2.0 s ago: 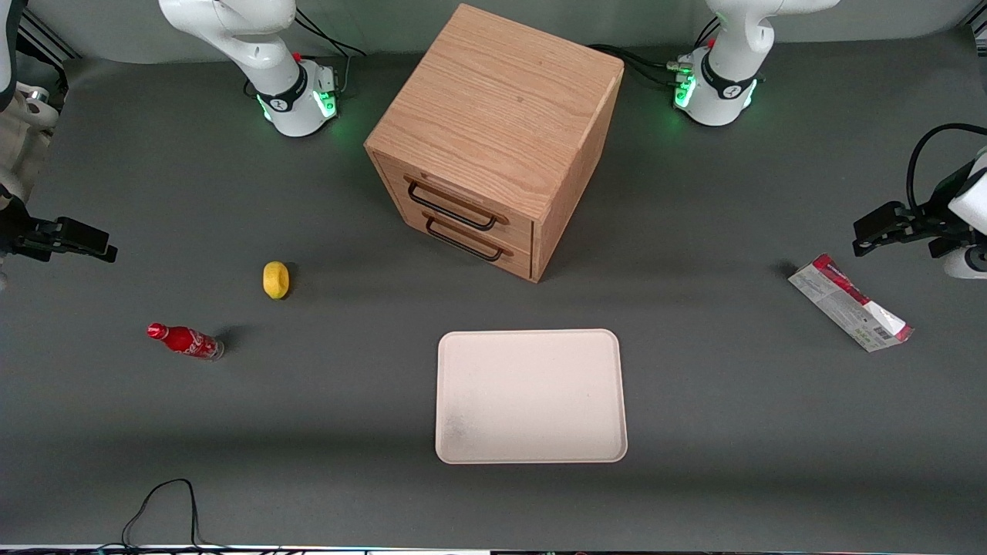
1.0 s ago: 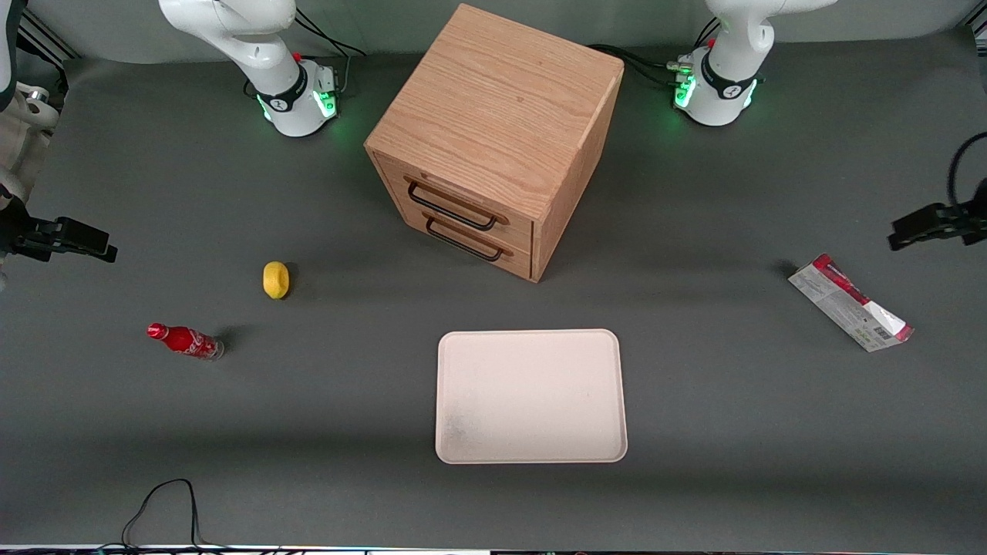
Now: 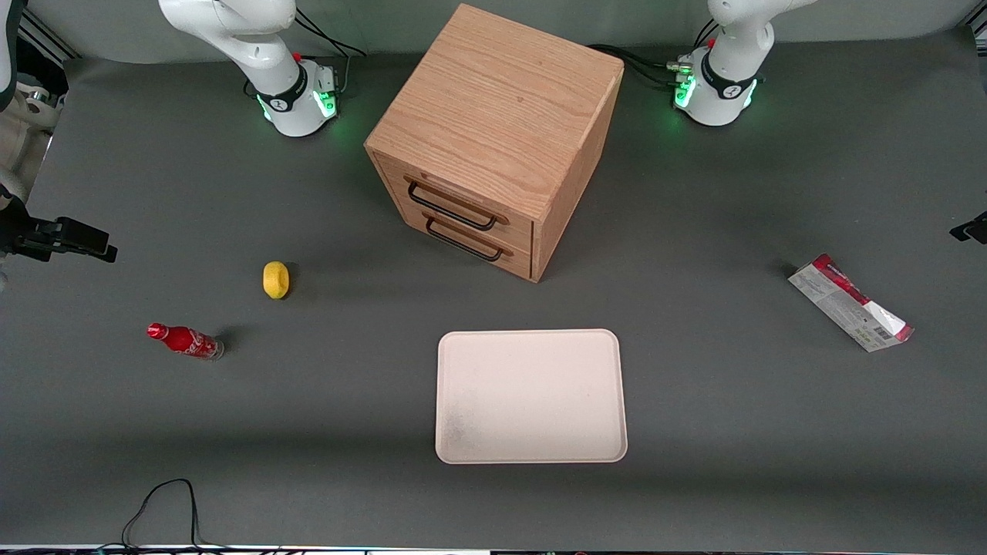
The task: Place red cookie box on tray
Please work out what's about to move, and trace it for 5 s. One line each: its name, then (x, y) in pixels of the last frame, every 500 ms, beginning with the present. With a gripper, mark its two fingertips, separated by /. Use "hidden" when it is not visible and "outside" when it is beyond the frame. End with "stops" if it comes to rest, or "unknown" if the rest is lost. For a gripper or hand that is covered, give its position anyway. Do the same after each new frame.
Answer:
red and white cookie box: (850, 302) (850, 302) (850, 302) (851, 302) (880, 290) (910, 277) (967, 238) (938, 271) (772, 313) (645, 313) (612, 342)
gripper: (957, 234)/outside (898, 279)/(922, 244) (855, 308)/(874, 276) (846, 316)/(861, 290) (848, 307)/(848, 306) (884, 293)/(885, 292) outside (953, 274)/(955, 273) (770, 317)/(772, 316) (634, 315)/(636, 315) (610, 343)/(612, 343)

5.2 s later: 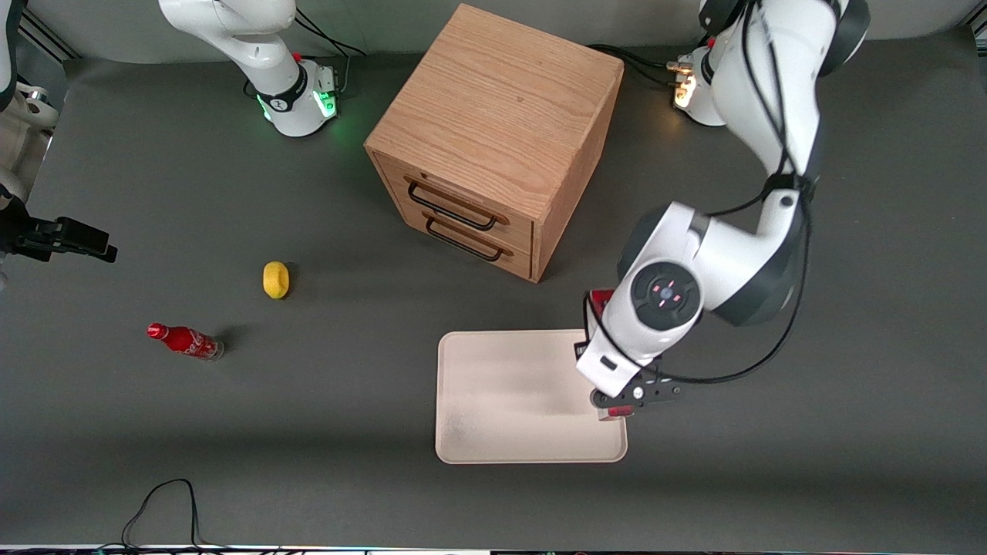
red and white cookie box: (608, 353) (600, 376) (601, 387) stops
gripper: (606, 358)/(607, 358) (597, 378)/(599, 377) (599, 389)/(601, 389) (590, 393)/(609, 391) (589, 379)/(638, 373) (629, 303)/(691, 293) (736, 284)/(804, 274) (811, 261)/(879, 254) (859, 247)/(927, 241) (845, 246)/(912, 243) (844, 241)/(912, 240)

